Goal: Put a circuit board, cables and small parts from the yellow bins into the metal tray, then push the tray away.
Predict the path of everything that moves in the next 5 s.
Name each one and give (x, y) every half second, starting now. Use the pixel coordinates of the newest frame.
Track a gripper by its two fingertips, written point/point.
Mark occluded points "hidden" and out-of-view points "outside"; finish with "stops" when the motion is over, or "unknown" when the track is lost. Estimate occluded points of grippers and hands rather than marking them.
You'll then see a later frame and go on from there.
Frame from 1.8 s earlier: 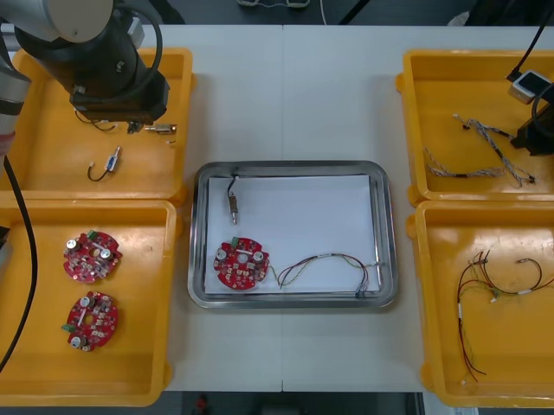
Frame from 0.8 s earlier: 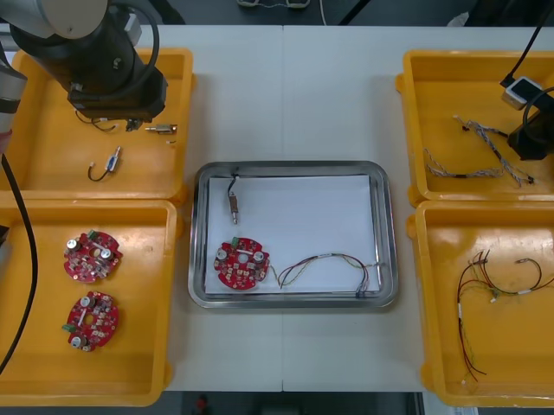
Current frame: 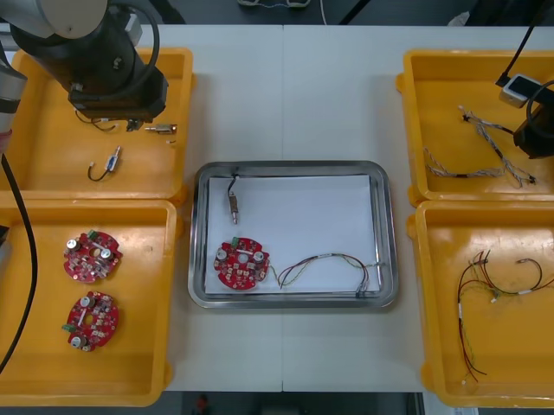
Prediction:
gray and white wire harness: (500, 127) (526, 117) (523, 99) (511, 83) (444, 96) (390, 147) (356, 190) (337, 204) (327, 206) (320, 205) (315, 204)
right gripper: (514, 137)/(517, 131) (544, 118)/(546, 112) (546, 97)/(549, 91) (535, 80)/(537, 73) (460, 92)/(461, 86) (399, 144)/(400, 137) (362, 188)/(363, 181) (344, 204)/(344, 198) (337, 208)/(337, 202) (333, 208)/(333, 201) (331, 211)/(331, 200)

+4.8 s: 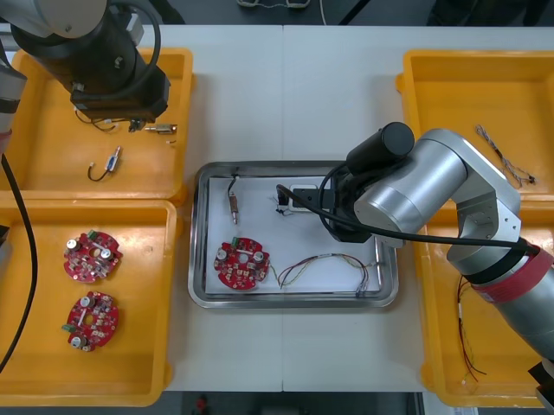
small metal solenoid with wire: (133, 123) (133, 123) (143, 127) (167, 136) (191, 146) hidden hidden hidden hidden (251, 206) (251, 205)
left gripper: (130, 118)/(143, 120) (130, 118)/(143, 120) (139, 122)/(152, 124) (163, 132)/(176, 132) (187, 142)/(200, 141) (207, 164)/(220, 162) (228, 186)/(240, 183) (243, 204)/(257, 200) (239, 206)/(260, 199) (235, 207)/(263, 199) (202, 181)/(235, 176)
right gripper: (328, 209)/(328, 201) (335, 214)/(335, 198) (355, 208)/(356, 188) (393, 188)/(397, 168) (431, 168)/(438, 149) outside outside outside outside outside outside

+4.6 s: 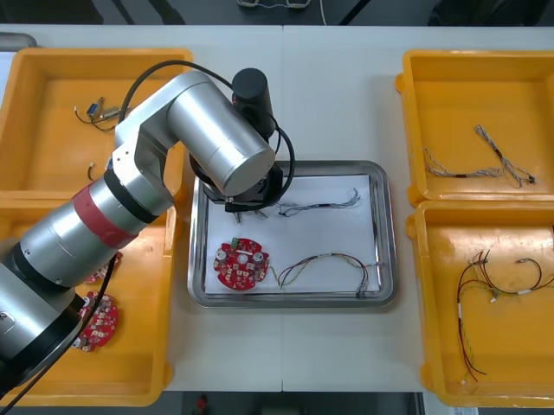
left gripper: (234, 207)/(263, 199) (194, 174)/(229, 170) (153, 153)/(187, 156) (111, 149)/(136, 165) (69, 146)/(85, 175) (34, 166)/(48, 197) (21, 184)/(35, 214) (21, 197)/(34, 225) stops
right gripper: outside outside (522, 239)/(522, 224) (451, 249)/(454, 229) (380, 259)/(387, 234) (317, 280)/(323, 259) (295, 307)/(297, 292) (289, 319)/(290, 309) (288, 316)/(289, 308) (287, 311)/(288, 303) (287, 305)/(288, 298)

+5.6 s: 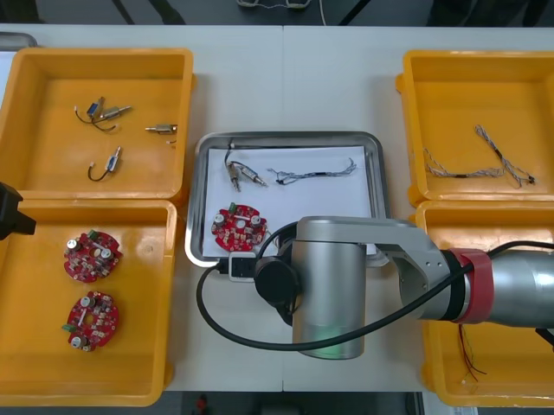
gray and white wire harness: (313, 173) (321, 141) (324, 118) (324, 99) (324, 79) (323, 67) (321, 61) stops
small metal solenoid with wire: (248, 173) (258, 139) (262, 115) (263, 96) (265, 77) (265, 65) (264, 59) stops
small metal solenoid with wire: (232, 169) (243, 135) (247, 111) (249, 92) (250, 73) (251, 62) (250, 56) stops
round red circuit board: (239, 228) (249, 191) (253, 164) (255, 143) (258, 123) (259, 111) (259, 105) stops
multicolored wire harness: (321, 235) (329, 197) (332, 171) (332, 149) (334, 127) (333, 115) (332, 109) stops
paper-lined metal tray: (288, 200) (298, 164) (300, 138) (301, 117) (303, 96) (303, 85) (301, 80) stops
right gripper: (283, 272)/(284, 265) (284, 232)/(285, 224) (287, 202)/(288, 194) (292, 178)/(292, 171) (296, 155)/(296, 148) (298, 143)/(298, 136) (299, 137)/(299, 131) (298, 135)/(298, 128) (301, 157)/(302, 150) (359, 201)/(363, 193) (415, 189)/(419, 180)

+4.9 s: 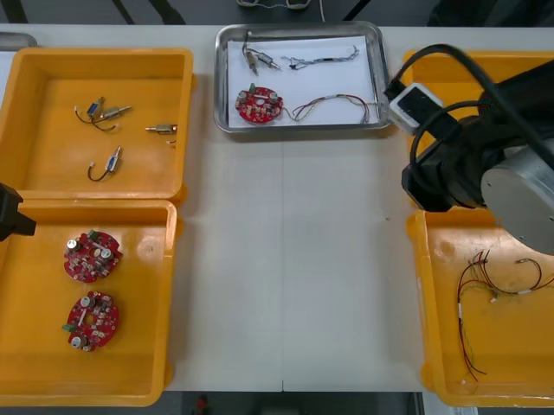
right gripper: (404, 185)/(409, 177) (463, 209)/(465, 199) (526, 251)/(526, 240) (542, 273)/(542, 262) (549, 265)/(548, 254) (551, 262)/(550, 250) stops

